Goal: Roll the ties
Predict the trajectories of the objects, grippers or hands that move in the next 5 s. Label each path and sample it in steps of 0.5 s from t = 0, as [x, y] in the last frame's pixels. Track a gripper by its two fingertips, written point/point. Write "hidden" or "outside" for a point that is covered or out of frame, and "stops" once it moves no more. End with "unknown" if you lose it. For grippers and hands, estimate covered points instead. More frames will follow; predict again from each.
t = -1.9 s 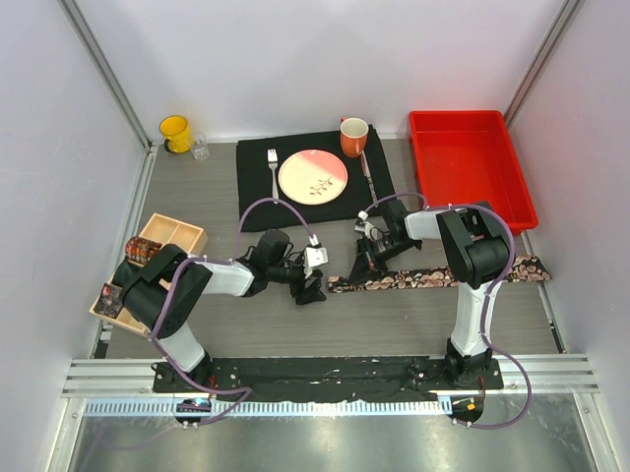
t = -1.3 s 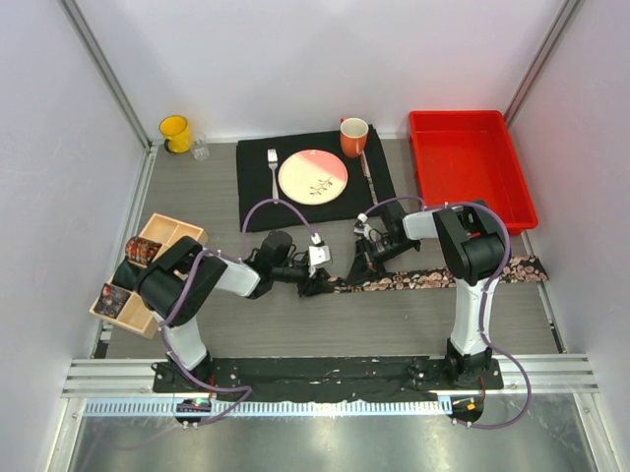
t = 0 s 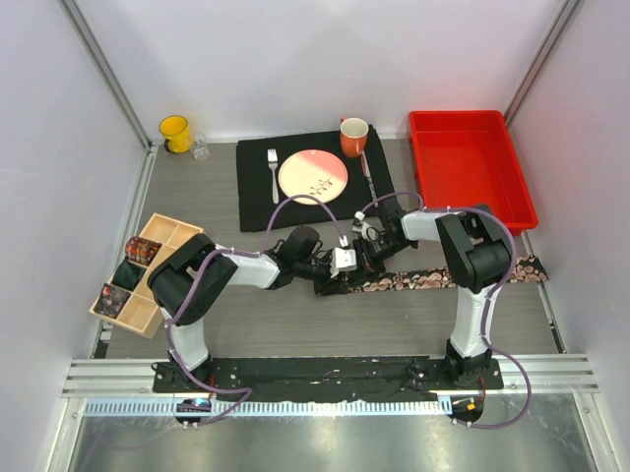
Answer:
robot's left gripper: [347, 282]/[348, 292] [349, 283]/[349, 292] [349, 282]/[349, 292] [348, 280]/[349, 292] [349, 275]/[351, 297] [346, 276]/[348, 286] [342, 276]/[344, 286] [341, 274]/[344, 288] [335, 268]/[339, 290] [346, 279]/[347, 286] [345, 280]/[346, 289]
robot's right gripper: [347, 284]/[349, 285] [352, 278]/[357, 279] [346, 274]/[352, 277] [353, 280]/[353, 280] [358, 283]/[358, 283] [351, 278]/[351, 278] [345, 278]/[352, 281] [350, 281]/[350, 281] [352, 282]/[352, 282] [353, 282]/[353, 282] [353, 272]/[363, 276]

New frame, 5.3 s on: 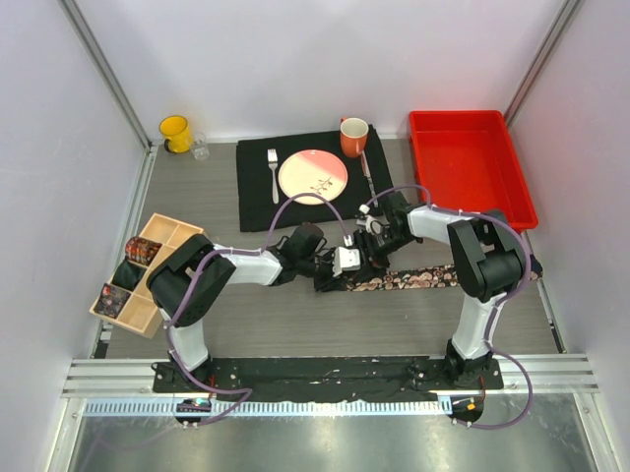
robot's left gripper: [345, 280]/[346, 289] [344, 274]/[346, 295] [352, 267]/[355, 290] [349, 280]/[349, 286] [345, 281]/[345, 288] [343, 275]/[345, 294] [356, 270]/[359, 293] [348, 282]/[348, 290] [346, 283]/[346, 291] [344, 276]/[345, 297] [355, 276]/[357, 296]
robot's right gripper: [347, 277]/[355, 280] [357, 281]/[357, 281] [364, 283]/[364, 283] [359, 282]/[362, 283] [350, 276]/[360, 281] [359, 284]/[359, 284] [366, 287]/[366, 287] [355, 277]/[366, 283] [347, 283]/[355, 286] [358, 288]/[358, 288] [360, 289]/[360, 289]

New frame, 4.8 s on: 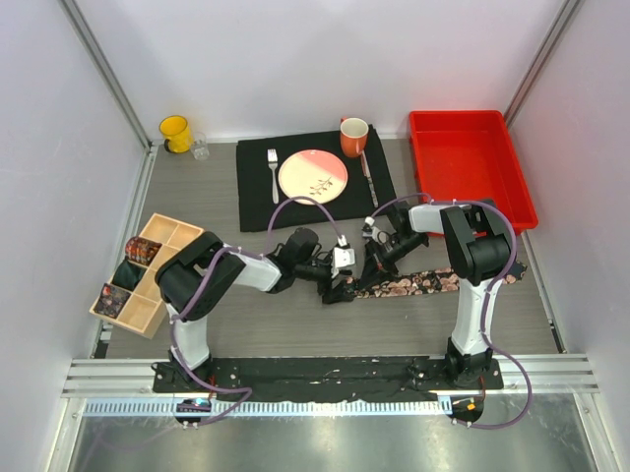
robot's left gripper: [352, 275]/[354, 300] [350, 278]/[351, 288] [349, 278]/[350, 287] [348, 277]/[349, 287] [348, 277]/[349, 286] [338, 265]/[342, 288] [352, 269]/[354, 292] [363, 274]/[365, 292] [360, 277]/[361, 287] stops
robot's right gripper: [361, 290]/[361, 290] [359, 280]/[362, 282] [348, 272]/[358, 276] [356, 275]/[365, 279] [356, 279]/[357, 279] [363, 285]/[363, 285] [363, 285]/[363, 285] [363, 285]/[363, 285] [359, 282]/[363, 284] [356, 271]/[365, 276] [358, 275]/[358, 276]

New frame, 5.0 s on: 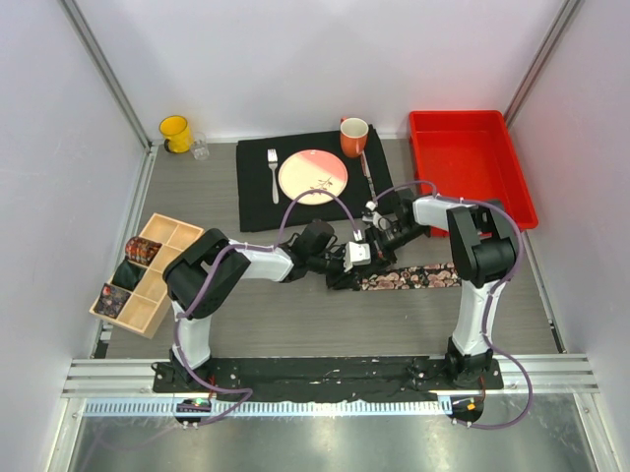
dark floral tie: [427, 277] [427, 277] [428, 277] [426, 279] [424, 280] [423, 280] [424, 281] [424, 282] [423, 282] [421, 284] [419, 287]
robot's left gripper: [357, 277]/[358, 287] [356, 272]/[358, 292] [361, 270]/[366, 291] [360, 276]/[362, 288] [356, 276]/[358, 288] [355, 275]/[356, 286] [349, 264]/[351, 290] [361, 268]/[363, 291] [360, 277]/[361, 287] [354, 277]/[356, 287] [352, 277]/[354, 287]
robot's right gripper: [358, 275]/[358, 276] [365, 281]/[365, 281] [369, 282]/[369, 282] [366, 279]/[369, 280] [352, 270]/[362, 275] [355, 279]/[355, 279] [365, 284]/[365, 284] [368, 283]/[369, 283] [371, 278]/[376, 280] [379, 279]/[382, 280] [373, 277]/[379, 279]

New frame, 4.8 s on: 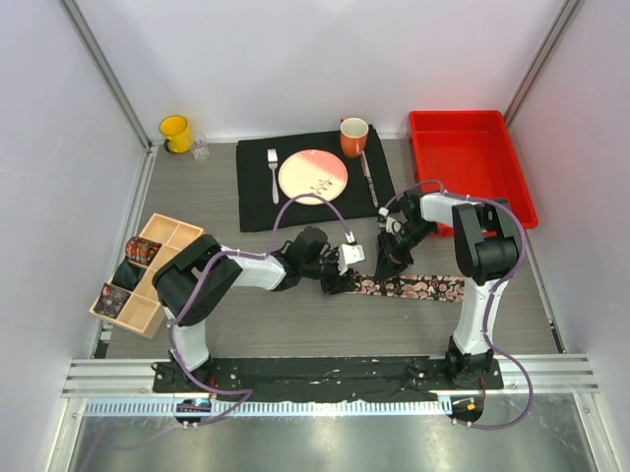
dark floral tie: [419, 287] [418, 286] [417, 286] [417, 286] [416, 283] [413, 276] [412, 271] [412, 270] [410, 274] [407, 280] [407, 280]
robot's left gripper: [351, 277]/[353, 288] [354, 277]/[355, 287] [352, 272]/[355, 289] [339, 263]/[348, 292] [340, 263]/[344, 294] [358, 268]/[359, 297] [359, 277]/[361, 294] [356, 280]/[358, 291] [352, 278]/[354, 290] [347, 276]/[350, 287] [346, 275]/[349, 286]
robot's right gripper: [376, 279]/[380, 280] [355, 266]/[366, 272] [359, 280]/[359, 280] [368, 288]/[368, 288] [366, 288]/[366, 288] [366, 288]/[366, 288] [365, 288]/[366, 288] [365, 283]/[367, 284] [373, 279]/[376, 280] [371, 282]/[373, 282] [357, 271]/[367, 277]

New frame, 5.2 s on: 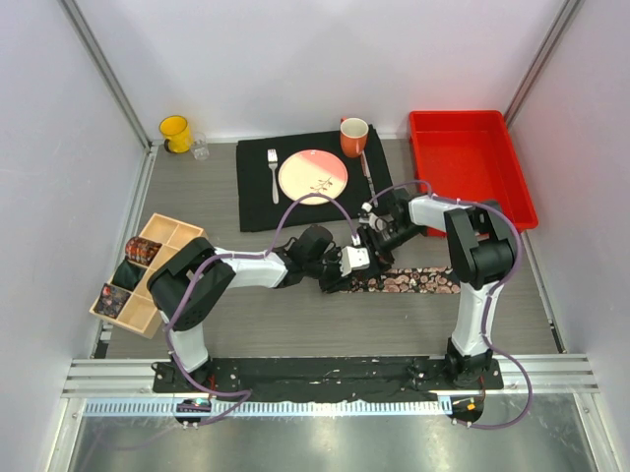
robot's left gripper: [346, 275]/[349, 286] [345, 272]/[349, 290] [345, 266]/[352, 293] [365, 270]/[370, 291] [353, 273]/[358, 295] [357, 274]/[361, 292] [348, 278]/[350, 290] [342, 279]/[343, 291] [341, 278]/[342, 291] [341, 274]/[346, 298] [359, 279]/[361, 289]
robot's right gripper: [352, 273]/[360, 278] [356, 278]/[357, 278] [367, 283]/[367, 283] [367, 283]/[367, 283] [365, 284]/[365, 284] [364, 285]/[364, 285] [362, 280]/[366, 282] [351, 272]/[359, 276] [351, 279]/[351, 279] [362, 284]/[362, 284] [363, 284]/[363, 284]

